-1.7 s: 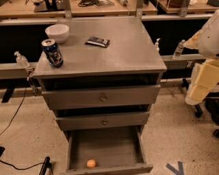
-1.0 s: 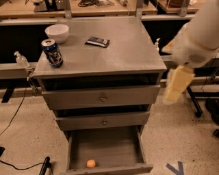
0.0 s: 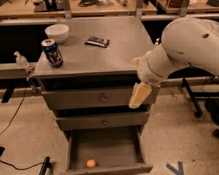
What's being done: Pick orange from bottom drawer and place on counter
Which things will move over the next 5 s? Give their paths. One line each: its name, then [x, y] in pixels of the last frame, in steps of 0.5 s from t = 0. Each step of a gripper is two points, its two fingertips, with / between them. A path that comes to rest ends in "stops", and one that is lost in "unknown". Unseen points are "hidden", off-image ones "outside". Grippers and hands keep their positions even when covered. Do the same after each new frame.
robot gripper with yellow fingers: [133, 60]/[131, 107] [119, 77]/[122, 120] [105, 92]/[111, 133] [92, 106]/[100, 145] [87, 114]/[96, 153] [88, 120]/[95, 159] [90, 130]/[92, 166] [91, 137]/[90, 171] [91, 135]/[92, 168] [93, 132]/[95, 163] [97, 132]/[101, 161]

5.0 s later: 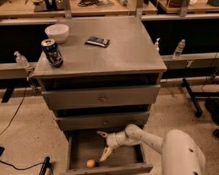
orange: [91, 164] [91, 164] [91, 164] [91, 164] [91, 164] [91, 164] [91, 164] [91, 163] [90, 163] [90, 162] [93, 159]
robot gripper with yellow fingers: [97, 132]/[101, 161] [97, 134]/[100, 159] [97, 138]/[99, 159] [96, 142]/[98, 158] [95, 146]/[97, 160] [94, 148]/[96, 162] [93, 151]/[95, 165] [92, 153]/[94, 166] [90, 154]/[93, 166] [89, 156]/[92, 165] [93, 154]/[96, 163]

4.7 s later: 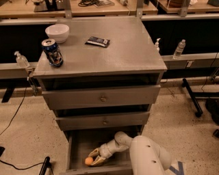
orange: [89, 161] [95, 158] [100, 155] [106, 158] [108, 161] [114, 158] [122, 153] [124, 151] [124, 149] [116, 139] [112, 134]
robot gripper with yellow fingers: [89, 156]/[92, 165] [95, 153]/[97, 162] [100, 150]/[103, 160] [107, 152]/[110, 164] [108, 155]/[111, 167] [115, 152]/[118, 164] [124, 147]/[126, 159] [126, 145]/[128, 157] [125, 142]/[127, 154] [117, 133]/[120, 144] [114, 127]/[117, 138]

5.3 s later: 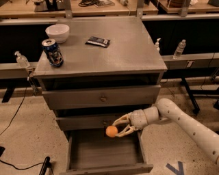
orange: [112, 132] [87, 155] [91, 154] [104, 140] [103, 130] [97, 136] [100, 144] [106, 154] [109, 158] [111, 160] [113, 162]
robot gripper with yellow fingers: [113, 125]/[116, 135] [118, 121]/[120, 126] [121, 119]/[123, 122] [124, 118]/[125, 122] [122, 108]/[126, 133] [124, 102]/[130, 138] [126, 102]/[130, 141] [123, 109]/[126, 146] [119, 118]/[121, 153] [119, 125]/[118, 158] [119, 133]/[115, 164]

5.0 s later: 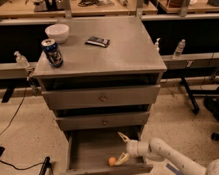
orange: [113, 162] [117, 162] [117, 162] [116, 161] [115, 160] [115, 160] [115, 160] [114, 159] [114, 157] [114, 154] [121, 146]
robot gripper with yellow fingers: [119, 133]/[115, 164] [121, 132]/[118, 161] [121, 135]/[120, 156] [121, 139]/[121, 153] [120, 140]/[121, 157] [118, 141]/[121, 160] [115, 145]/[119, 162] [113, 147]/[117, 163] [112, 149]/[115, 162] [112, 148]/[115, 159] [120, 140]/[122, 152]

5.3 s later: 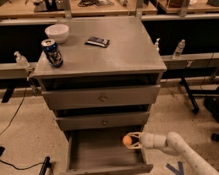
orange: [127, 140] [133, 149] [133, 146] [134, 128] [137, 104] [136, 76] [135, 67] [132, 61] [128, 58] [127, 57] [127, 56]
robot gripper with yellow fingers: [128, 134]/[127, 147] [133, 142]/[132, 156] [133, 139]/[133, 154] [133, 120]/[133, 135] [137, 96]/[136, 111] [136, 68]/[134, 84] [136, 58]/[133, 75] [132, 53]/[130, 68] [129, 51]/[127, 64] [128, 48]/[126, 65] [133, 42]/[128, 72]

